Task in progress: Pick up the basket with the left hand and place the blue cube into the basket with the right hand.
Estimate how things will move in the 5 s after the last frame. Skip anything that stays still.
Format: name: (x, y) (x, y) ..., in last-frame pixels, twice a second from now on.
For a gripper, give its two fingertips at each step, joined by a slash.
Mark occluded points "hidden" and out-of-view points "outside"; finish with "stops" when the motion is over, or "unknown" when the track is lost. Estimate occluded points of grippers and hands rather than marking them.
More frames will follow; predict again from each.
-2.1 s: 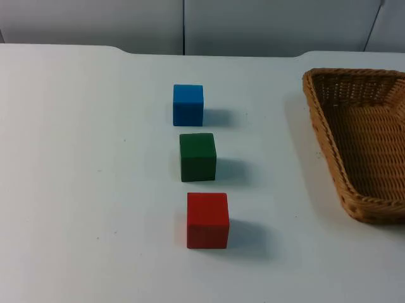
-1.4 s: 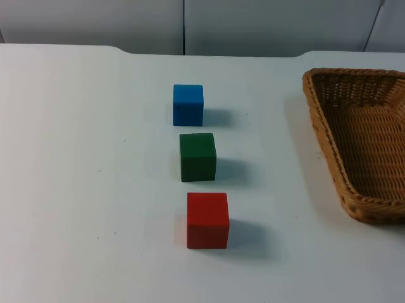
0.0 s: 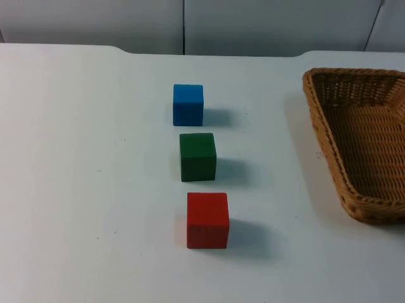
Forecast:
wicker basket: (382, 144) (382, 144) (382, 144) (382, 144) (382, 144) (382, 144) (382, 144) (383, 149) (385, 162) (377, 124) (380, 71)
robot's left gripper: outside (121, 1)/outside (247, 27)/(306, 10) (289, 90)/(347, 82) (294, 119)/(350, 120) (300, 138)/(355, 140) (300, 147)/(354, 151) (316, 156)/(359, 160) (340, 159)/(347, 159) (314, 110)/(322, 109) (313, 57)/(321, 55)

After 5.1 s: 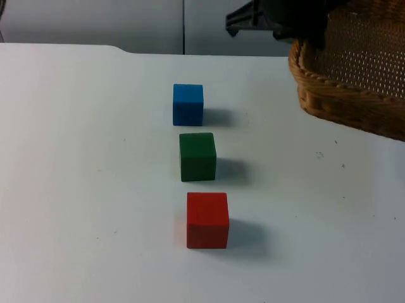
wicker basket: (381, 60) (325, 44) (188, 74) (68, 100) (43, 114) (46, 114) (45, 117) (43, 119) (40, 118) (36, 116) (34, 115)
robot's left gripper: (317, 40)/(325, 37) (263, 25)/(271, 22) (105, 61)/(113, 58) outside outside outside outside outside outside stops
robot's right gripper: outside outside outside outside outside outside outside outside/(242, 7) (159, 61)/(212, 67) (169, 99)/(218, 103) (164, 102)/(211, 108)

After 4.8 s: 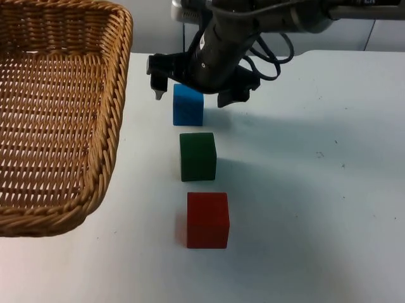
blue cube: (188, 105) (189, 105) (195, 84) (201, 55) hidden hidden hidden (56, 86) (51, 90) (49, 90) (44, 89)
robot's right gripper: (164, 97)/(212, 103) (167, 103)/(206, 109) (175, 100)/(202, 105) outside outside outside (23, 76)/(66, 67) (22, 83)/(64, 72) (9, 75)/(62, 62) outside outside

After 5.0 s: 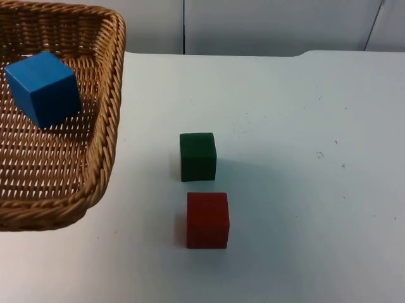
wicker basket: (30, 113) (28, 112) (24, 115) (33, 142) (39, 153) (44, 160) (47, 165) stops
blue cube: (44, 89) (41, 89) (34, 94) (51, 122) (58, 135) (62, 143) (65, 148) stops
robot's left gripper: outside outside outside outside outside outside outside/(12, 156) outside outside stops

